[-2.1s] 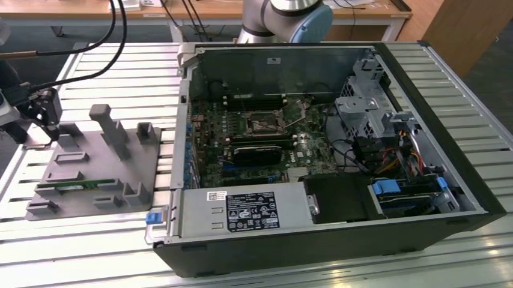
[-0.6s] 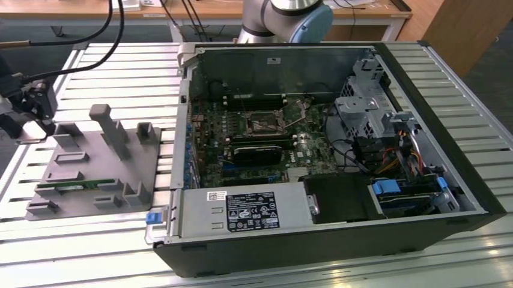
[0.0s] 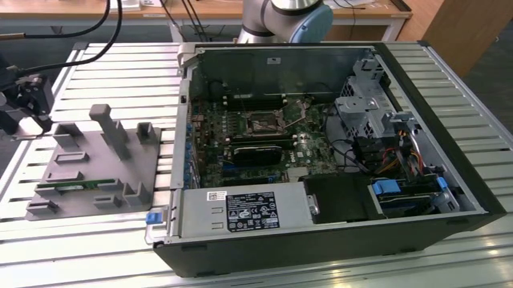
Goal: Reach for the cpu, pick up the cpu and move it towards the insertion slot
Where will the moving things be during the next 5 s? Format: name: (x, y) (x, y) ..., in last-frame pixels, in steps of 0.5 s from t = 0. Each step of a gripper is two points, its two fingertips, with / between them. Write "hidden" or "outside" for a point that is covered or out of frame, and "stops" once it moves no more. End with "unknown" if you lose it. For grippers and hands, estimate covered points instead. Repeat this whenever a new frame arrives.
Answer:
square silver CPU chip: (29, 129) (26, 126) (23, 123) (21, 121) (18, 117) (16, 115) (13, 113) (11, 110) (9, 107) (5, 104) (2, 100)
black two-finger gripper: (12, 132)/(47, 128) (9, 129)/(45, 125) (6, 126)/(43, 123) (3, 124)/(41, 120) (1, 121)/(38, 117) (0, 119)/(36, 115) (0, 116)/(34, 112) (0, 113)/(32, 109) (0, 110)/(30, 106) (0, 107)/(26, 103) (0, 103)/(22, 99)

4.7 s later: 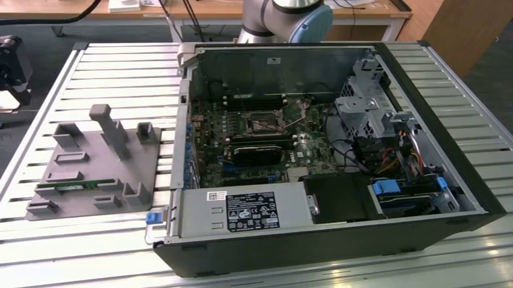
square silver CPU chip: (3, 102) (1, 98) (0, 93) (0, 90) hidden hidden hidden hidden hidden (3, 73) (8, 73)
black two-finger gripper: (0, 106)/(25, 102) (0, 101)/(20, 97) (0, 97)/(16, 93) (0, 93)/(12, 89) outside outside outside outside outside (0, 75)/(24, 71) (0, 75)/(29, 71)

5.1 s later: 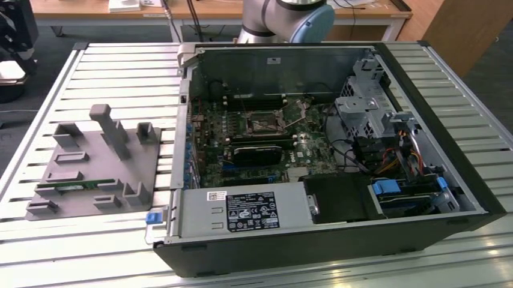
square silver CPU chip: (9, 73) (15, 73) (20, 72) (26, 72) (32, 72) (37, 72) (42, 72) (47, 71) (53, 71) (59, 71) (66, 71)
black two-finger gripper: (0, 75)/(30, 71) (3, 75)/(36, 71) (7, 75)/(42, 71) (10, 75)/(47, 71) (14, 74)/(53, 70) (19, 74)/(58, 70) (24, 74)/(64, 70) (29, 74)/(69, 70) (35, 73)/(75, 70) (41, 73)/(81, 70) (47, 73)/(87, 70)

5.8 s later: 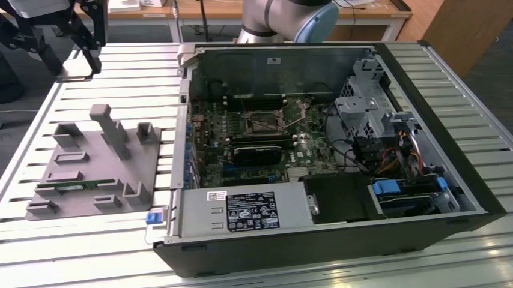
square silver CPU chip: (75, 70) (81, 70) (87, 70) (95, 70) (102, 69) (109, 69) (116, 68) (123, 68) (130, 67) (138, 67) (146, 66)
black two-finger gripper: (57, 73)/(96, 70) (62, 72)/(101, 70) (69, 72)/(108, 70) (77, 72)/(115, 70) (84, 72)/(122, 69) (91, 71)/(129, 69) (98, 71)/(136, 69) (105, 70)/(143, 69) (113, 70)/(150, 68) (120, 70)/(157, 68) (128, 69)/(164, 67)

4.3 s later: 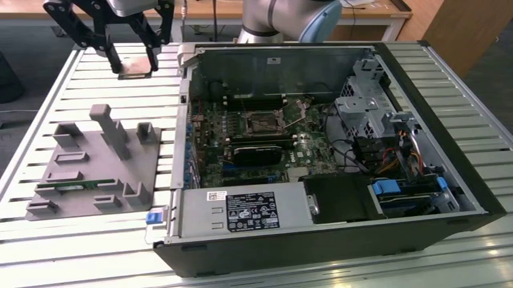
square silver CPU chip: (135, 67) (142, 66) (150, 65) (158, 65) (165, 63) (172, 62) (178, 60) (185, 57) (192, 54) (199, 52) (206, 49)
black two-finger gripper: (117, 70)/(154, 68) (125, 70)/(161, 67) (132, 69)/(169, 67) (140, 68)/(177, 66) (147, 67)/(184, 65) (154, 65)/(190, 63) (160, 63)/(196, 61) (168, 60)/(202, 58) (175, 57)/(209, 55) (182, 54)/(216, 52) (189, 51)/(223, 50)

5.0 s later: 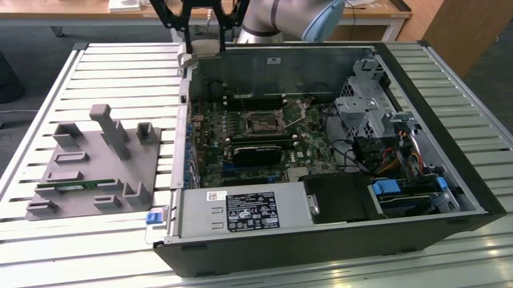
square silver CPU chip: (206, 49) (213, 47) (223, 46) (235, 45) (242, 44) (250, 43) (258, 42) (265, 41) (268, 40) stops
black two-finger gripper: (189, 51)/(223, 50) (198, 49)/(230, 48) (208, 48)/(240, 47) (219, 47)/(251, 46) (227, 46)/(258, 45) (235, 46)/(266, 44) (243, 45)/(273, 43) (251, 44)/(281, 43) (253, 44)/(283, 42) stops

